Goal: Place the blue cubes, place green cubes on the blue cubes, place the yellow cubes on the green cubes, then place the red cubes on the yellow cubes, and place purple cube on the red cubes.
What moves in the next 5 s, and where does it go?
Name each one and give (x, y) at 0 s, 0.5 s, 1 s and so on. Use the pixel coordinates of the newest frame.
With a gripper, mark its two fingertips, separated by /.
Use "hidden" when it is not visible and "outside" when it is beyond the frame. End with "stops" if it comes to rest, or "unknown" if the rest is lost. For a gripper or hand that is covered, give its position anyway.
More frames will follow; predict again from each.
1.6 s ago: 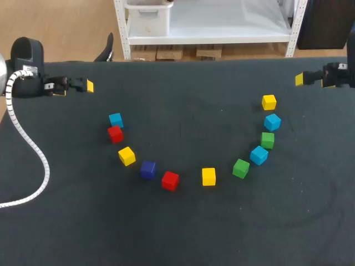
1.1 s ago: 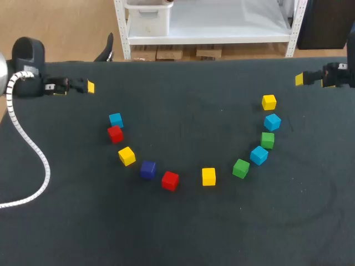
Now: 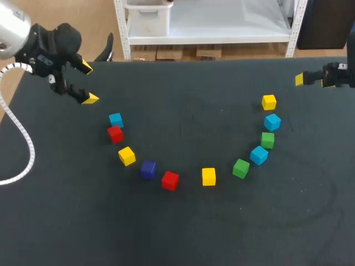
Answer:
robot's left gripper: (89, 72)/(95, 98) (96, 73)/(88, 103) (96, 66)/(83, 92) (93, 67)/(77, 90) (85, 67)/(71, 90) (78, 74)/(67, 97) (77, 77)/(69, 102) (79, 76)/(70, 103) stops
robot's right gripper: (299, 83)/(323, 85) (299, 83)/(323, 85) (299, 83)/(323, 85) (299, 83)/(323, 85) (299, 83)/(323, 85) (299, 83)/(323, 85) (299, 83)/(323, 85) (299, 83)/(323, 85) (303, 76)/(327, 72) (317, 74)/(332, 57) (322, 76)/(322, 51)

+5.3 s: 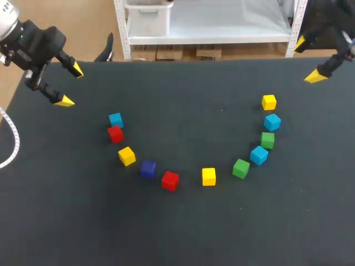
light blue cube: (259, 156) (259, 156) (259, 156) (259, 156) (259, 156) (259, 156) (259, 156) (257, 146) (232, 132) (211, 127) (206, 129)
robot's right gripper: (308, 80)/(297, 53) (301, 108)/(271, 88) (287, 127)/(255, 110) (282, 148)/(255, 126) (277, 157)/(251, 135) (272, 158)/(251, 141) (265, 156)/(254, 148) (262, 147)/(255, 140) (234, 135)/(233, 126) (213, 130)/(214, 121) (202, 129)/(203, 121)

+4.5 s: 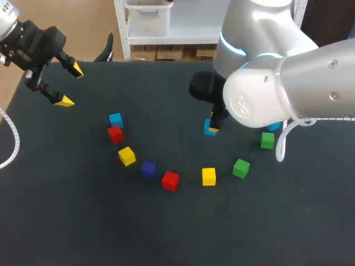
light blue cube: (211, 127) (206, 129) (202, 131) (199, 131) stops
robot's right gripper: (213, 130)/(214, 121) (202, 129)/(203, 121) (203, 133)/(202, 125) (202, 134)/(201, 125) (201, 135)/(200, 126) (201, 135)/(200, 126) (200, 135)/(200, 126) (200, 135)/(200, 125) (201, 138)/(201, 118) (229, 124)/(221, 100) (265, 116)/(249, 94)

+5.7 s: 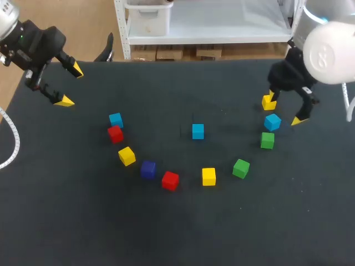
light blue cube: (272, 122) (272, 122) (272, 122) (263, 120) (254, 117) (244, 118) (233, 122) (223, 127) (218, 131) stops
robot's right gripper: (293, 123)/(273, 101) (288, 129)/(268, 108) (282, 128)/(270, 115) (280, 124)/(273, 117) (265, 117)/(263, 109) (246, 122)/(245, 114) (233, 125)/(233, 117) (226, 131)/(225, 123) (222, 134)/(220, 126) stops

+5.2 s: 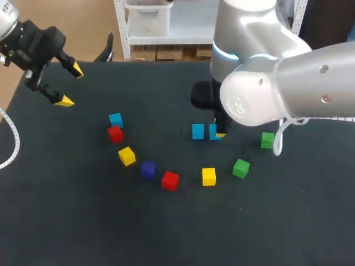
robot's right gripper: (220, 135)/(219, 127) (219, 135)/(218, 127) (220, 135)/(219, 127) (220, 135)/(219, 127) (219, 135)/(218, 127) (220, 137)/(218, 125) (220, 136)/(218, 125) (219, 135)/(217, 124) (219, 139)/(216, 122) (236, 128)/(232, 106) (273, 113)/(268, 92)

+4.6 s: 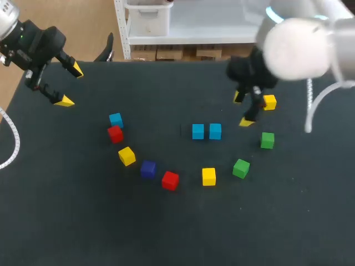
robot's left gripper: (80, 76)/(71, 103) (80, 76)/(71, 103) (80, 76)/(71, 103) (80, 76)/(71, 103) (80, 76)/(71, 103) (80, 76)/(71, 103) (80, 76)/(71, 103) (98, 87)/(85, 112) (108, 94)/(100, 117) (112, 100)/(107, 122) (114, 105)/(111, 127)
robot's right gripper: (244, 124)/(238, 103) (279, 112)/(275, 92) (297, 115)/(291, 94) (309, 115)/(302, 93) (315, 115)/(308, 94) stops

